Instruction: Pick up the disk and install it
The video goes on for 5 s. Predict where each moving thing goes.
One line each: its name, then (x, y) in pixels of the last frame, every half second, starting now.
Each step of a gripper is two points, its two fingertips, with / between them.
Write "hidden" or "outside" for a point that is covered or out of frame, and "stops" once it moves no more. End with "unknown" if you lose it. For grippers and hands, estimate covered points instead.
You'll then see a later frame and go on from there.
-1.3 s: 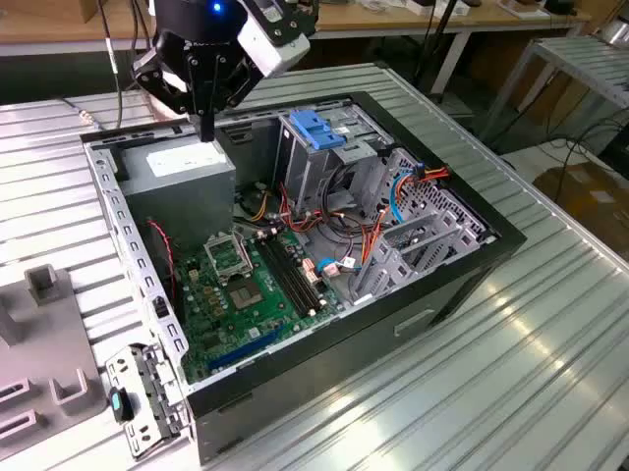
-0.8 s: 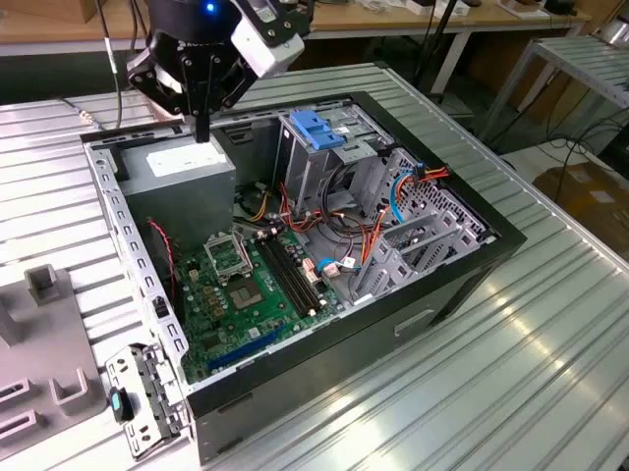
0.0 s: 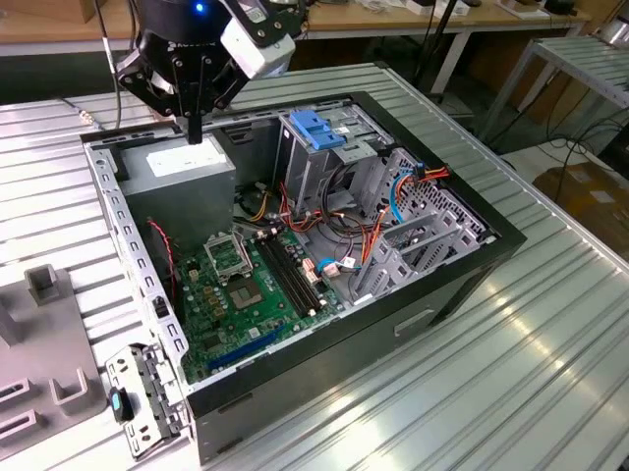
gripper: (196, 144)/(196, 144) (191, 145)/(190, 145) (184, 147)/(183, 147) (178, 148)/(177, 148) (171, 150)/(171, 150) (166, 151)/(165, 151) (158, 152)/(158, 153) (150, 154)/(149, 155) (144, 156)/(144, 156) (138, 157)/(137, 157) (133, 158)/(132, 158)

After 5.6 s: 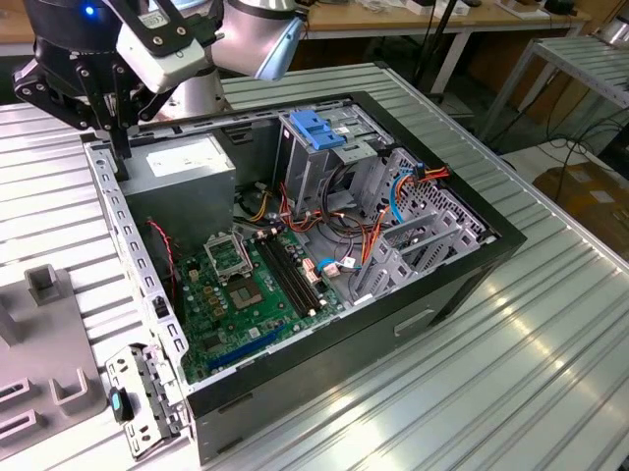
gripper: (128, 159)/(127, 160) (122, 161)/(121, 161) (114, 162)/(114, 163) (104, 165)/(104, 165) (92, 167)/(92, 167) (80, 167)/(80, 167) (68, 168)/(67, 168) (56, 169)/(55, 169) (47, 170)/(46, 170) (40, 171)/(39, 171) (33, 172)/(32, 172)

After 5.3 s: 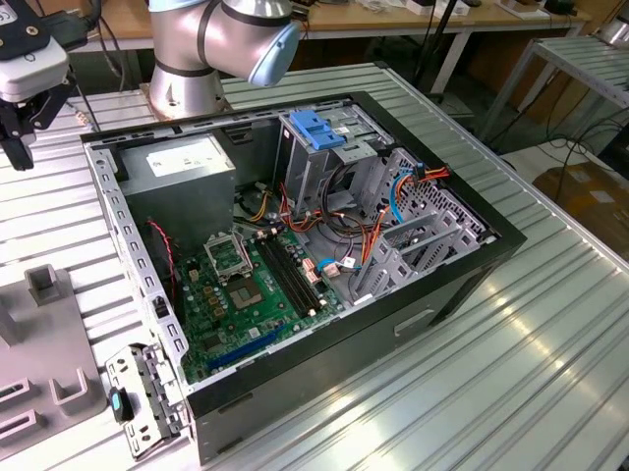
gripper: (31, 172)/(31, 172) (28, 173)/(27, 173) (27, 173)/(27, 173) (23, 174)/(22, 174) (9, 176)/(9, 176) (2, 178)/(1, 178) outside outside outside outside outside

